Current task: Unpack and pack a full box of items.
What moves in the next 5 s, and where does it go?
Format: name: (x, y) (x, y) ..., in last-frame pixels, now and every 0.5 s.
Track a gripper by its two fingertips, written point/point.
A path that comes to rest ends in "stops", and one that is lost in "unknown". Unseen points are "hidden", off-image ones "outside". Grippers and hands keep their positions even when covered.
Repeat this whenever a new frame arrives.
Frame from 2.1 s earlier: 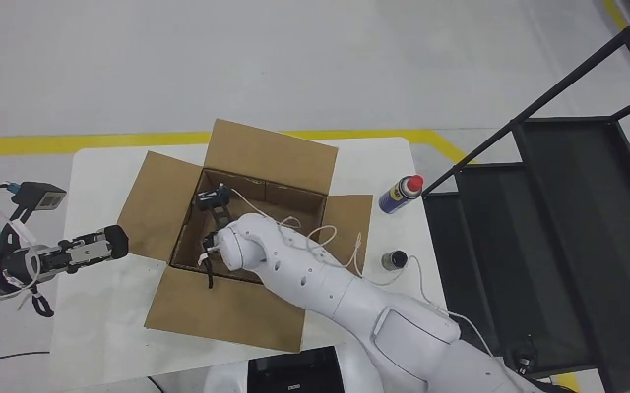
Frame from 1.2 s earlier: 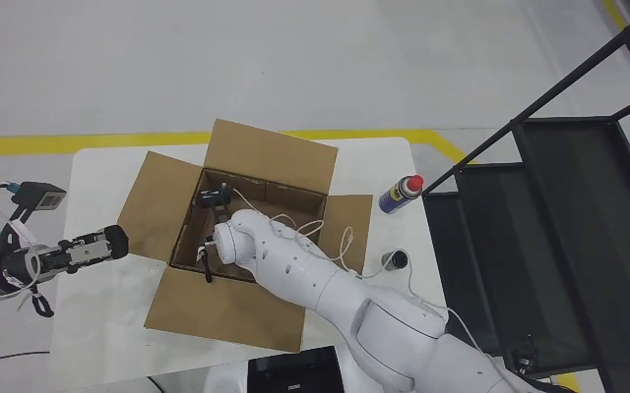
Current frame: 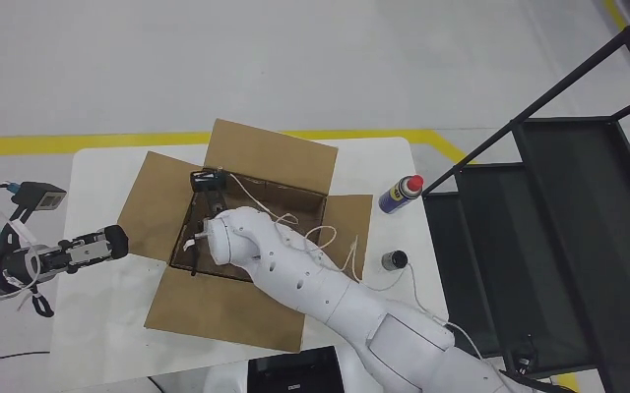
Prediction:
small metal bracket: hidden (242, 219) (265, 221) (266, 223) (270, 230) (370, 243) (384, 242) (420, 249) (426, 277) (417, 279) (408, 281)
robot's right gripper: (210, 220)/(214, 219) (242, 215)/(246, 214) (259, 218)/(263, 216) (259, 218)/(263, 216) (265, 227)/(269, 226) (364, 239)/(366, 238) (371, 241)/(373, 240) (423, 248)/(425, 249) (424, 274)/(427, 275) (414, 274)/(417, 275) (402, 275)/(413, 278)

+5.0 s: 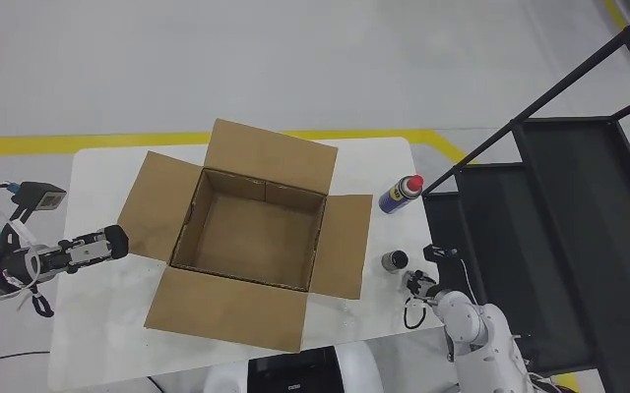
small metal bracket: (408, 281) (407, 279) (407, 277) (407, 276) (408, 274) (412, 269) (416, 264) (400, 247) (369, 226) (312, 223) (290, 245)
robot's right gripper: (402, 275)/(413, 278) (408, 253)/(450, 263) (405, 258)/(449, 266) (403, 264)/(442, 272) (399, 267)/(420, 272) (400, 272)/(413, 274) (413, 261)/(414, 261) (430, 231)/(431, 231) (383, 216)/(384, 216) (305, 211)/(306, 211) (281, 232)/(283, 232)

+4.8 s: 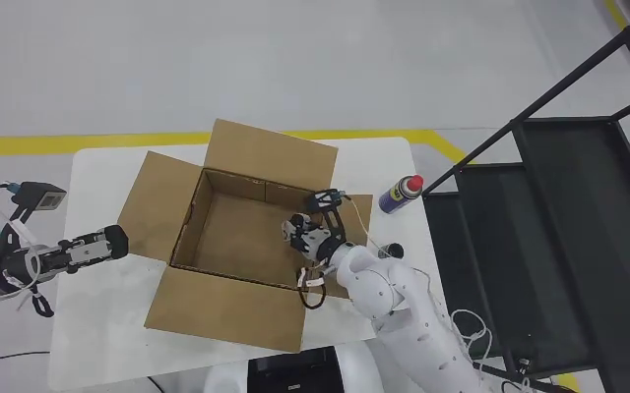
small metal bracket: (287, 231) (295, 267) (296, 277) (296, 278) (296, 278) (296, 278) (296, 278) (296, 278) (296, 278) (296, 278) hidden
hollow metal cylinder: (391, 253) (391, 253) (391, 253) (391, 253) (391, 253) (391, 253) (391, 253) (412, 235) (394, 215) (314, 221) (273, 233)
robot's right gripper: (286, 224)/(287, 223) (270, 239)/(303, 229) (342, 218)/(371, 200) (388, 236)/(430, 232) (385, 243)/(429, 250) (376, 246)/(420, 253) (380, 243)/(400, 246) (404, 228)/(424, 232) (402, 204)/(418, 205) (300, 217)/(319, 206) (254, 227)/(275, 215)

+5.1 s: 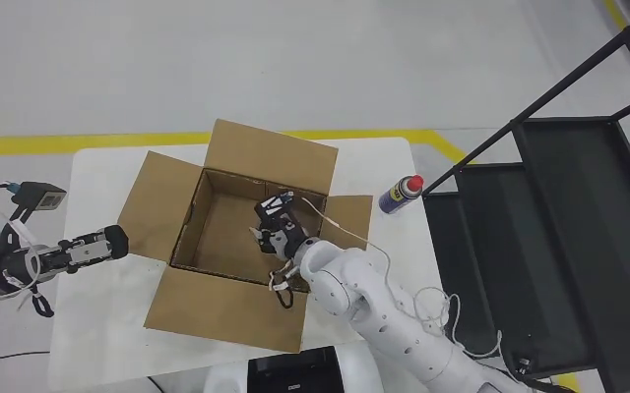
robot's right gripper: (250, 230)/(272, 218) (238, 234)/(259, 221) (242, 230)/(261, 217) (245, 230)/(264, 217) (232, 233)/(277, 202) (244, 211)/(299, 182) (357, 141)/(410, 140) (406, 157)/(460, 161) (393, 175)/(443, 178) (386, 186)/(434, 189) (375, 187)/(421, 191)

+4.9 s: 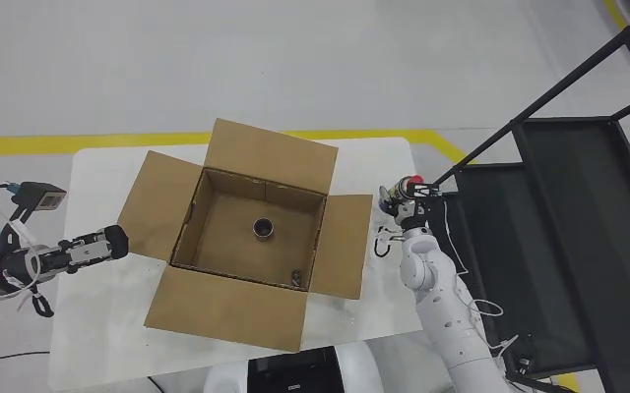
blue spray can with red cap: (400, 195) (397, 192) (418, 165) (372, 159) (295, 206) (272, 234) (268, 241) (260, 249) (255, 256) (254, 263) (256, 266)
robot's right gripper: (376, 188)/(423, 192) (385, 185)/(410, 187) (405, 158)/(432, 161) (391, 132)/(423, 129) (270, 215)/(294, 196) (254, 236)/(278, 220) (257, 244)/(280, 227) (244, 259)/(265, 237) (225, 266)/(263, 226) (222, 264)/(263, 222) (245, 275)/(281, 230)

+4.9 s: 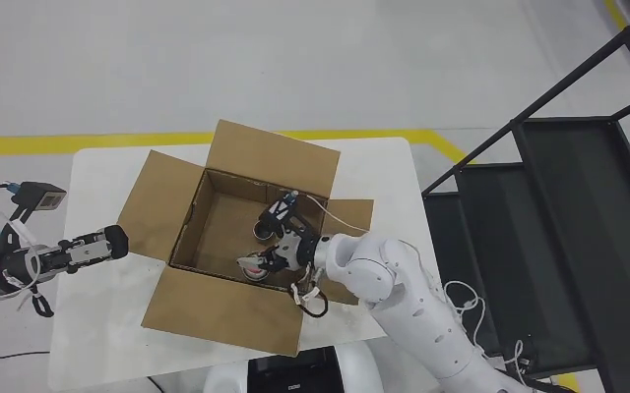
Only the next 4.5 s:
blue spray can with red cap: (256, 266) (256, 266) (253, 265) (240, 263) (227, 260) (222, 259) stops
robot's left gripper: (132, 238)/(105, 249) (132, 238)/(104, 249) (132, 238)/(105, 249) (132, 238)/(104, 249) (132, 238)/(105, 249) (132, 238)/(104, 249) (111, 225)/(80, 231) (75, 225)/(58, 218) (106, 230)/(87, 215) (137, 217)/(92, 207)
robot's right gripper: (237, 267)/(276, 223) (265, 302)/(298, 262) (234, 306)/(271, 274) (211, 285)/(248, 263) (200, 264)/(238, 248) (257, 242)/(274, 230) (336, 215)/(332, 217) (385, 209)/(380, 218) (373, 224)/(373, 234) (344, 233)/(345, 238)

